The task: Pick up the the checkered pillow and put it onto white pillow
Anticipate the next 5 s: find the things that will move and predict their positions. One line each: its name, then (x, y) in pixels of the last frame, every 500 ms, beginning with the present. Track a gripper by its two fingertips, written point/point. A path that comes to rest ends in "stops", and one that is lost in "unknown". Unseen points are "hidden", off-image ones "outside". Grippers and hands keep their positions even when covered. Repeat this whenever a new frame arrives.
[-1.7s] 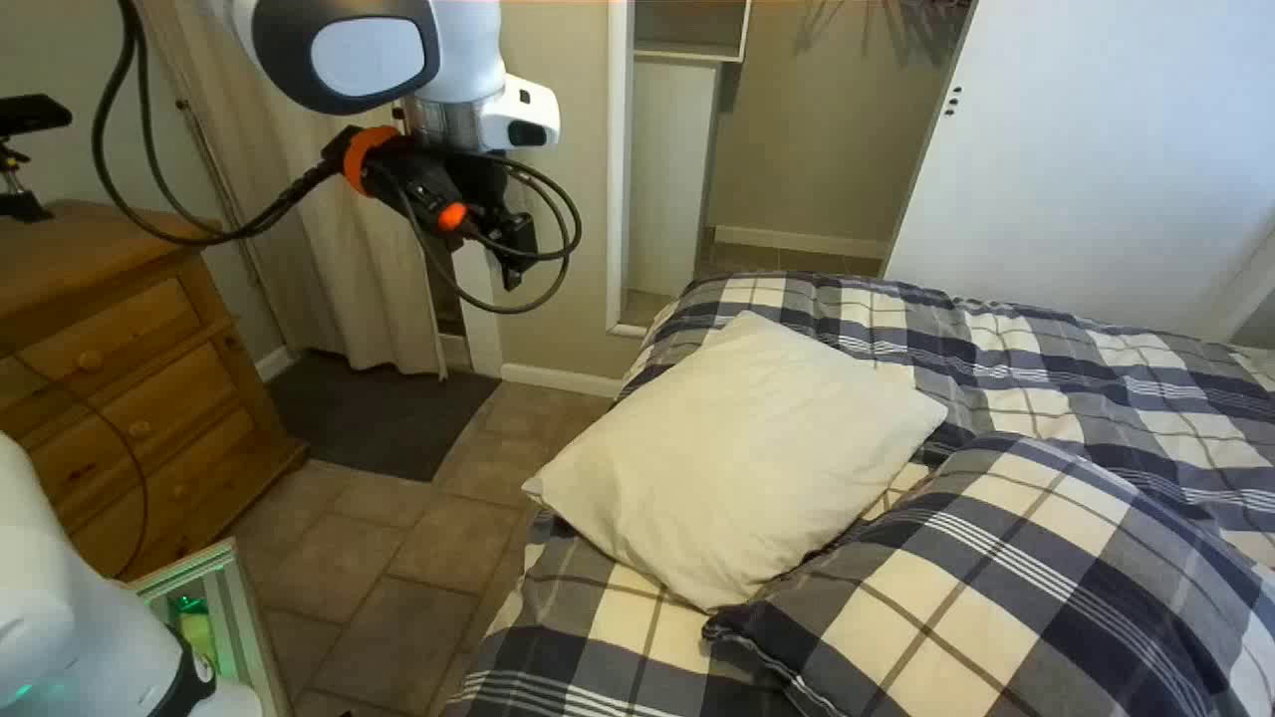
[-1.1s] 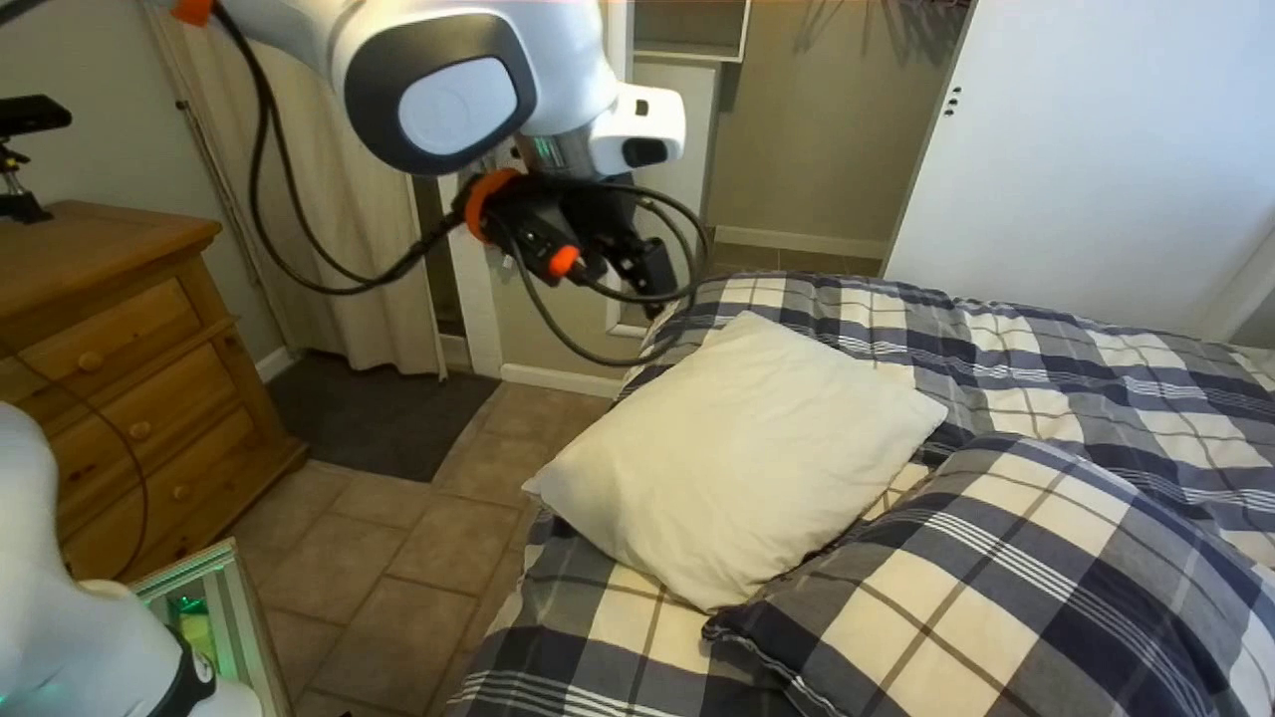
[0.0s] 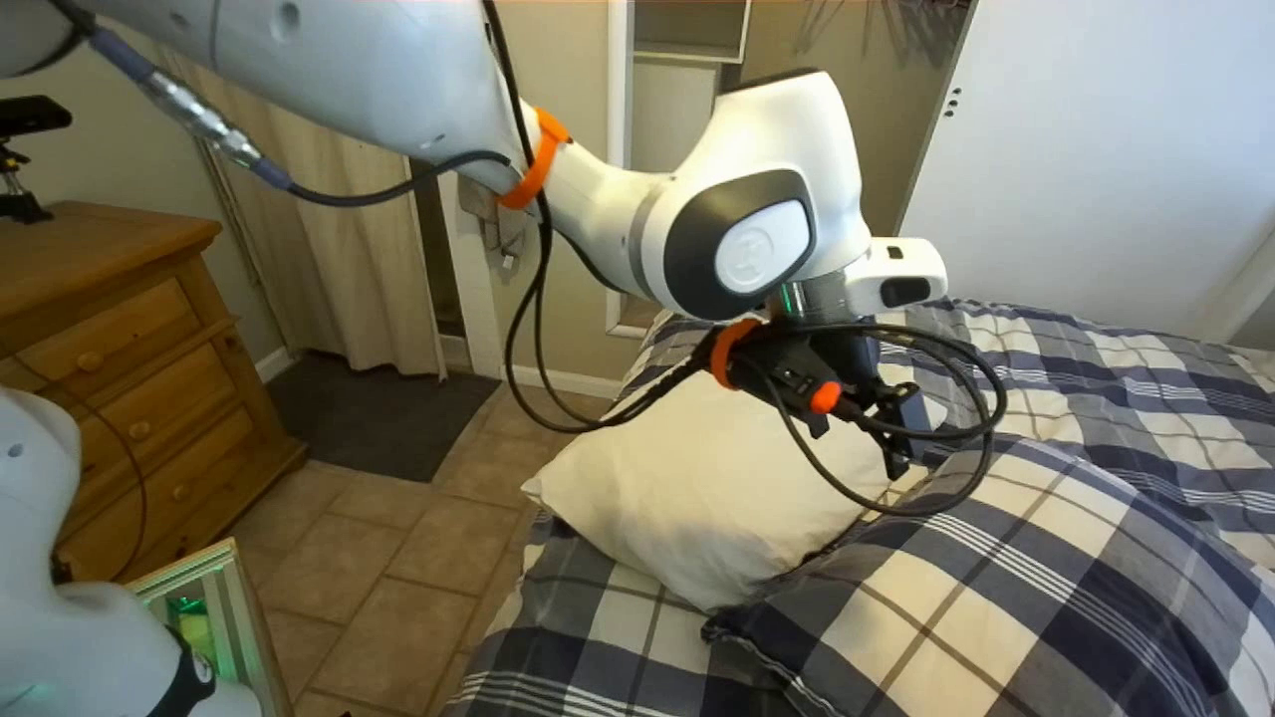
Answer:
checkered pillow: (1016, 607) (1016, 607) (1016, 607) (1016, 607) (1016, 607) (1016, 609) (1018, 611) (1024, 613) (1029, 608) (1017, 585) (992, 550)
gripper: (898, 471)/(826, 435) (950, 495)/(873, 455) (966, 528)/(889, 484) (985, 551)/(909, 511) (991, 558)/(919, 522) (971, 597)/(911, 563) (965, 599)/(939, 582) (964, 588)/(960, 585) (1004, 566)/(1000, 564) (1017, 510)/(1012, 507) (995, 434)/(990, 433)

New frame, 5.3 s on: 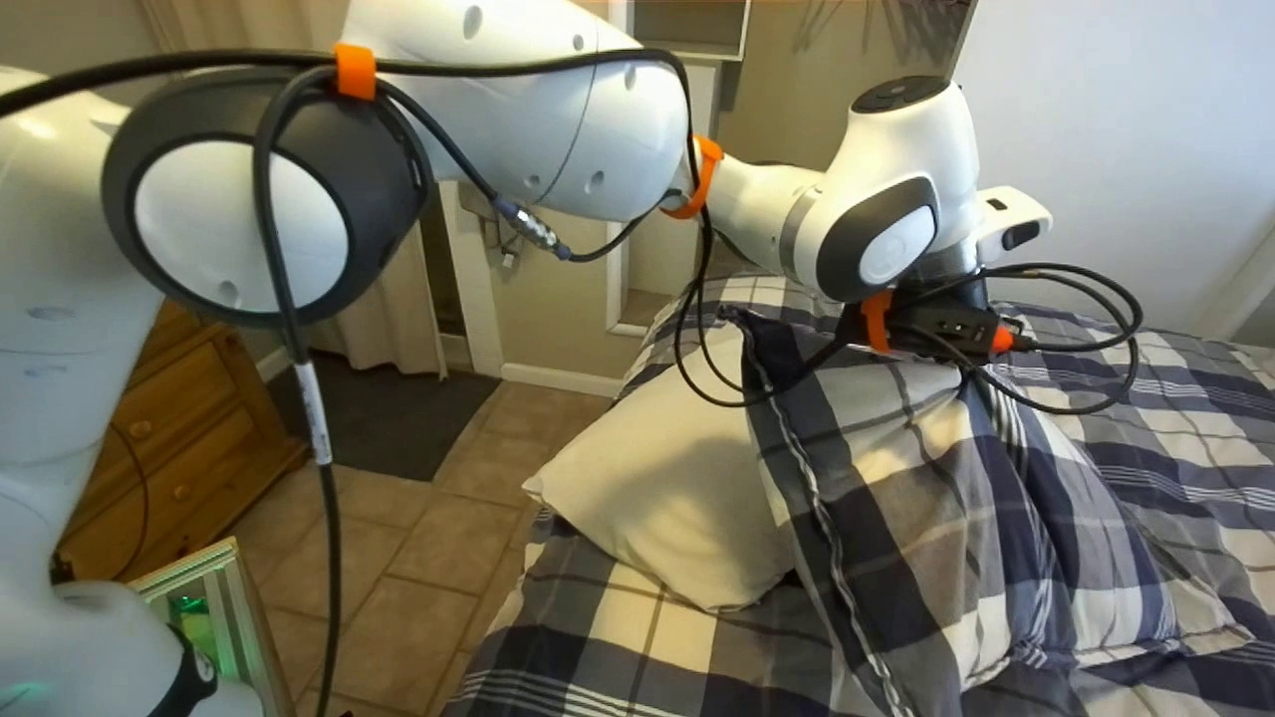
checkered pillow: (958, 510) (901, 470) (860, 469) (844, 490) (843, 490) (843, 490) (843, 490) (843, 491) (843, 490) (842, 484) (840, 471)
gripper: (964, 381)/(960, 380) (895, 341)/(891, 341) (818, 333)/(815, 333) (823, 349)/(794, 343) (876, 411)/(820, 374) (873, 446)/(833, 393) (865, 467)/(834, 413) (854, 465)/(834, 428) (853, 439)/(848, 431) (854, 432)/(851, 428) (860, 398)/(856, 395)

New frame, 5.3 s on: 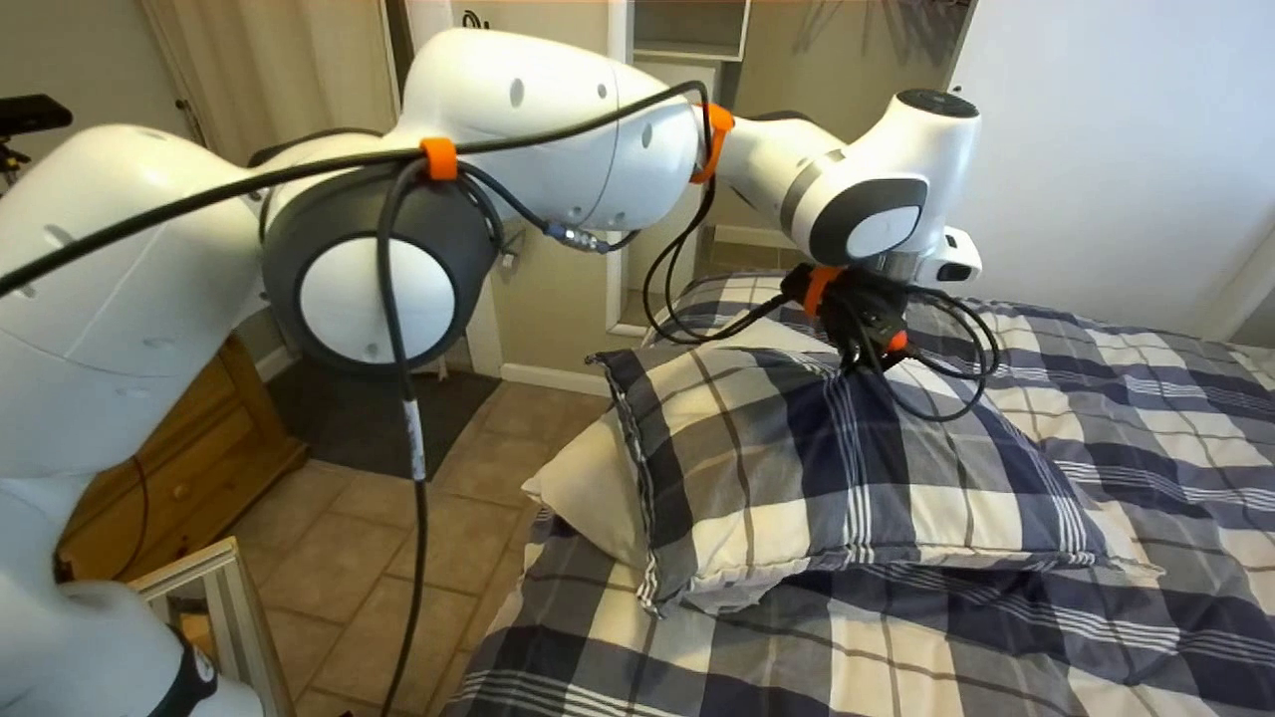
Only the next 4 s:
checkered pillow: (839, 462) (836, 443) (816, 421) (769, 407) (743, 406) (734, 410) (734, 425) (738, 444) (741, 458)
gripper: (852, 377)/(848, 375) (838, 345)/(834, 344) (812, 317)/(807, 316) (783, 295)/(779, 294) (760, 290)/(756, 289) (744, 290)/(740, 290) (733, 300)/(729, 300) (762, 285)/(726, 284) (788, 296)/(722, 283)

